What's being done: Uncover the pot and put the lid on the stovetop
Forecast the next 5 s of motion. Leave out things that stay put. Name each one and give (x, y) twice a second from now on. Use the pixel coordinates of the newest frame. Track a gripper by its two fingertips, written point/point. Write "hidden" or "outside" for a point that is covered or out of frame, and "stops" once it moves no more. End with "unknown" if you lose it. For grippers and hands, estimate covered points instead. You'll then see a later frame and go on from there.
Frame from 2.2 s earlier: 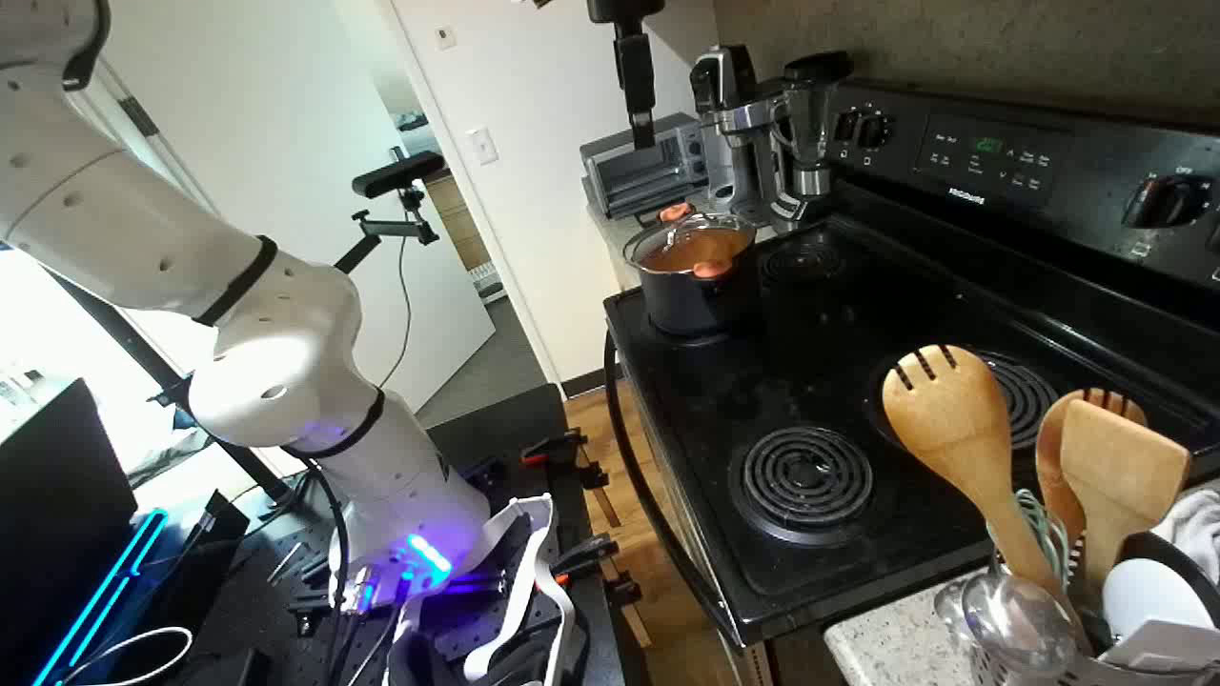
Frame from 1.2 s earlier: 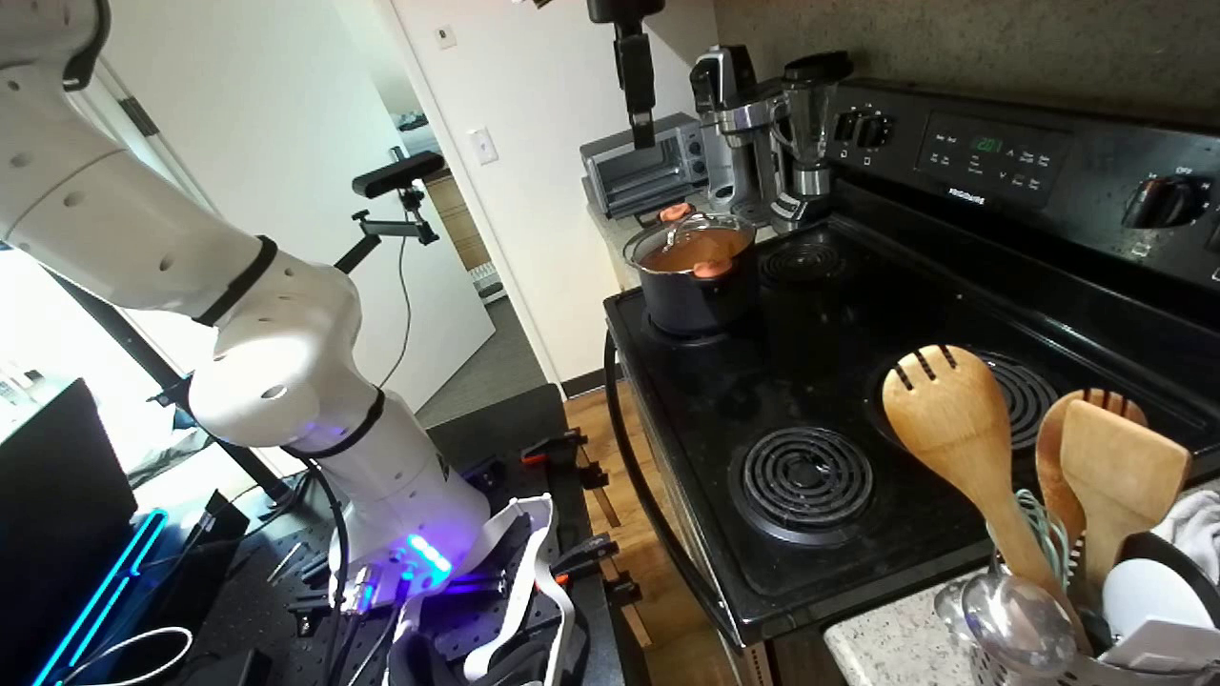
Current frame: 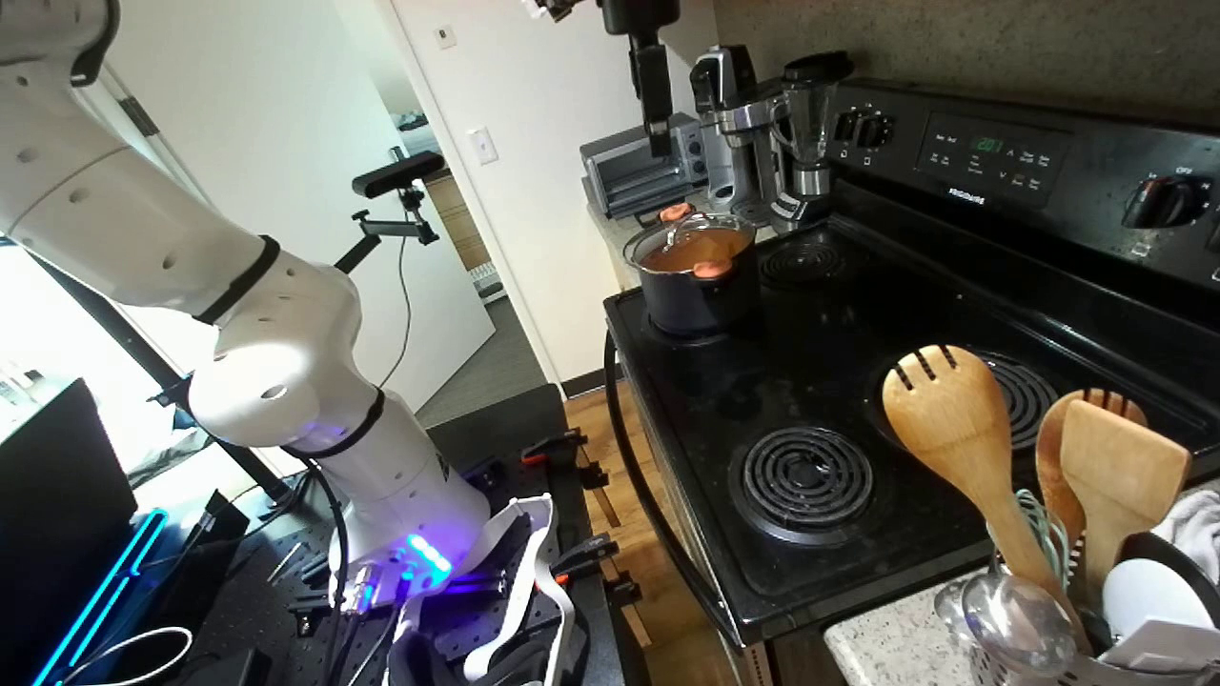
gripper: (665, 154)/(656, 132) (693, 193)/(678, 175) (691, 207)/(671, 196) (687, 206)/(665, 196) (684, 194)/(660, 187) (708, 196)/(678, 192) (709, 185)/(675, 185) (699, 187)/(660, 190) (707, 208)/(665, 211) stops

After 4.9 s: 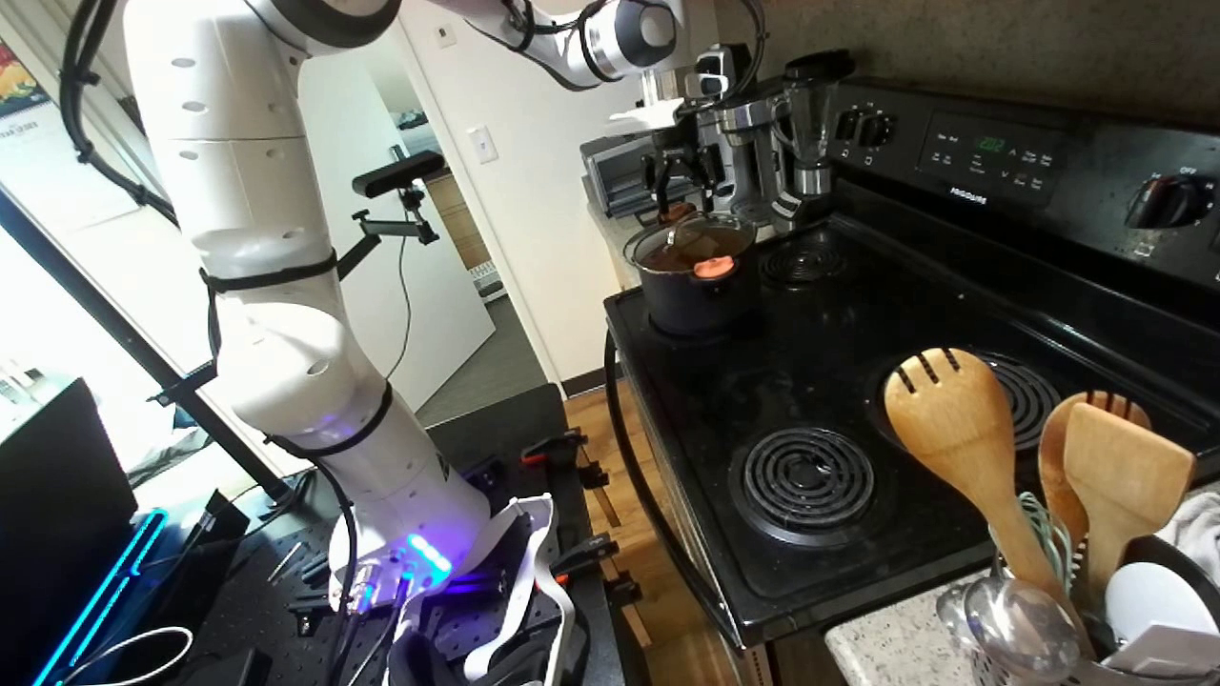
glass pot lid: (688, 240) (688, 240) (688, 240) (689, 241) (689, 241) (690, 242) (688, 240) (687, 234) (685, 227) (675, 212) (658, 197)
gripper: (708, 213)/(667, 215) (700, 204)/(659, 206) (700, 213)/(659, 214) (698, 220)/(662, 221) (693, 223)/(679, 223) (691, 222)/(685, 222) (690, 221)/(683, 221) (687, 212)/(680, 212) (684, 203)/(678, 203) (675, 186)/(668, 187) (657, 165)/(651, 166)

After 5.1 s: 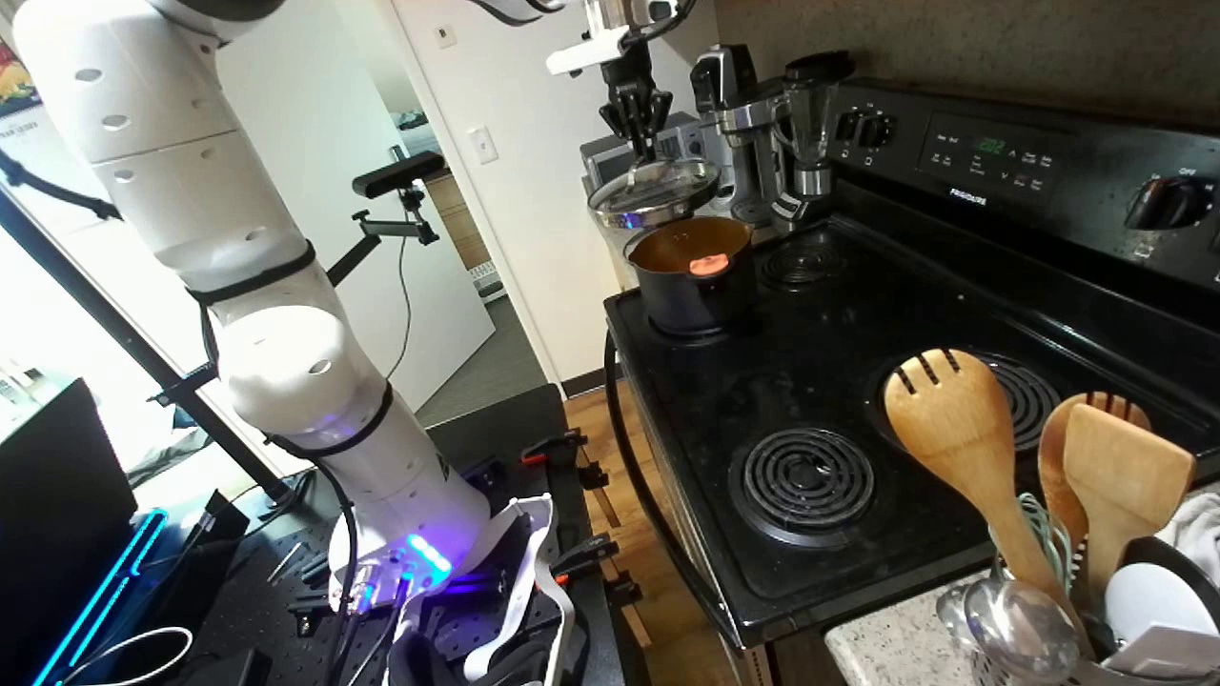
glass pot lid: (654, 192) (634, 192) (635, 207) (646, 223) (660, 239) (670, 250) (678, 247) (682, 244) (687, 253) (699, 265) (715, 275)
gripper: (651, 162)/(645, 162) (631, 159)/(624, 159) (629, 173)/(624, 173) (648, 188)/(643, 186) (660, 206)/(656, 204) (660, 218)/(658, 214) (672, 212)/(669, 208) (672, 212)/(670, 208) (674, 225)/(672, 221) (689, 232)/(686, 227) (708, 242)/(706, 237)

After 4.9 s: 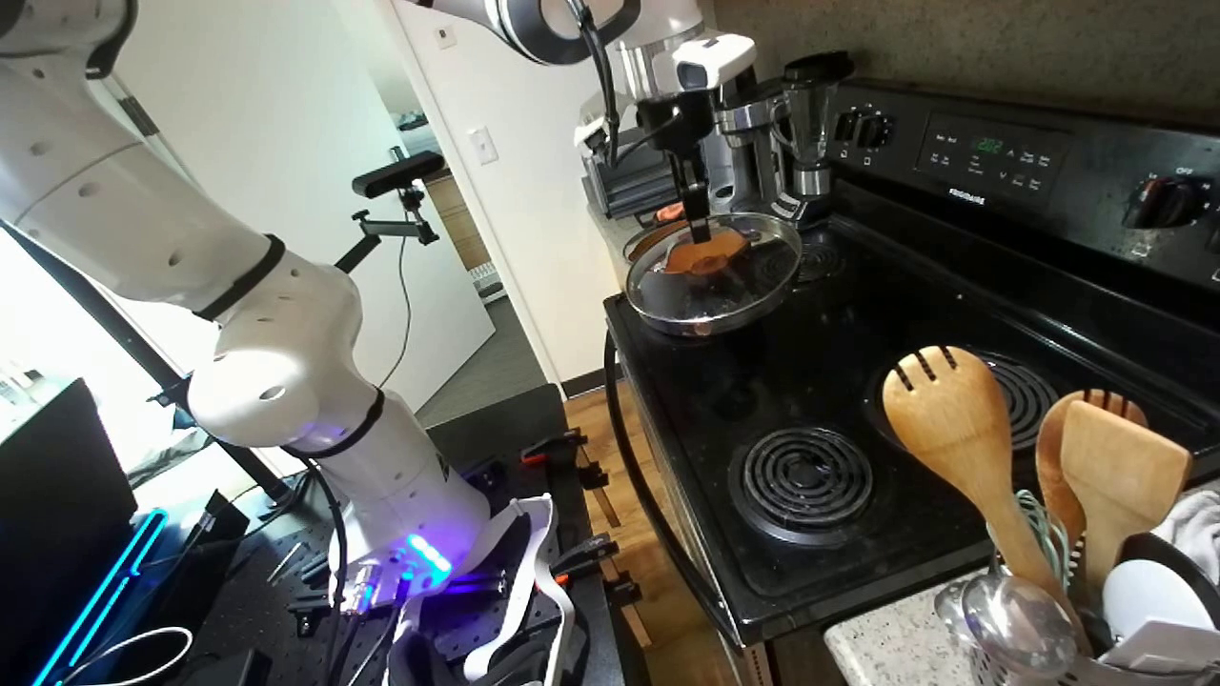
glass pot lid: (713, 272) (727, 289) (742, 306) (750, 327) (757, 339) (766, 349) (766, 359) (763, 369) (762, 371) (757, 385) (757, 385)
gripper: (705, 240)/(703, 235) (727, 260)/(725, 255) (735, 278)/(733, 272) (742, 299)/(741, 293) (747, 314)/(746, 307) (761, 323)/(759, 317) (759, 339)/(757, 333) (757, 347)/(755, 341) (757, 349)/(755, 343) (752, 362)/(750, 356) (752, 361)/(751, 355)

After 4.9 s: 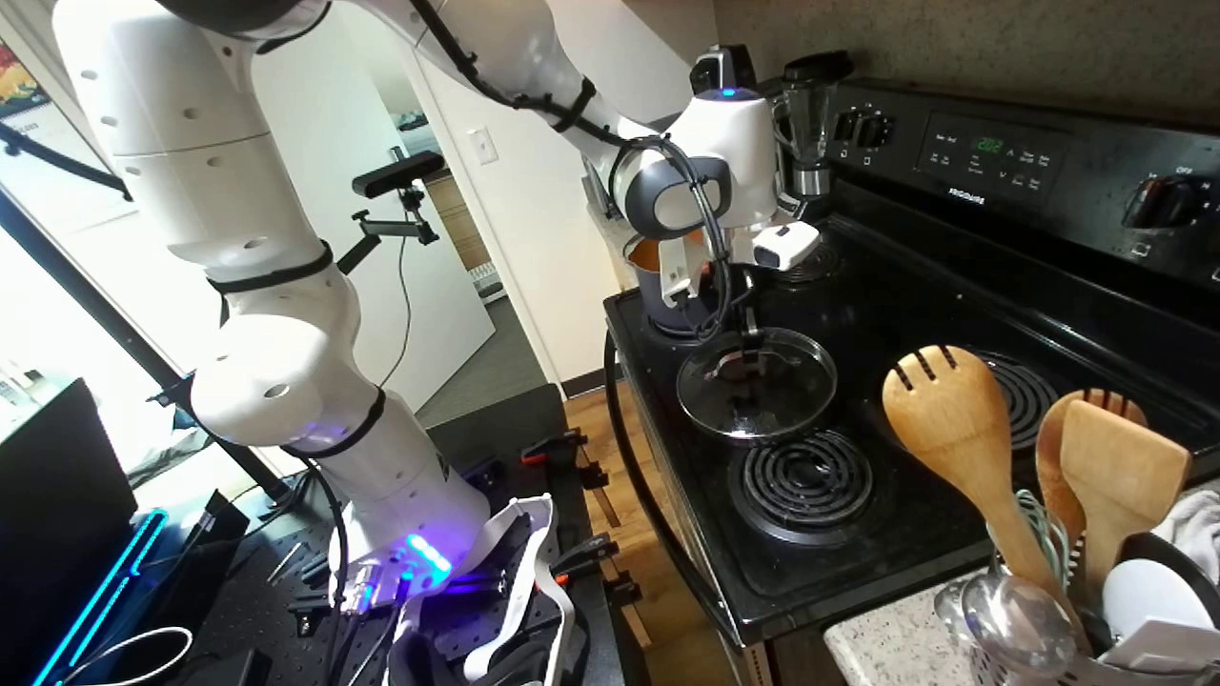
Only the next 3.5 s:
gripper: (752, 361)/(751, 355) (753, 362)/(751, 356) (754, 364)/(752, 358) (757, 362)/(755, 356) (762, 362)/(757, 350) (766, 363)/(753, 332) (747, 331)/(734, 298) (720, 298)/(707, 268)

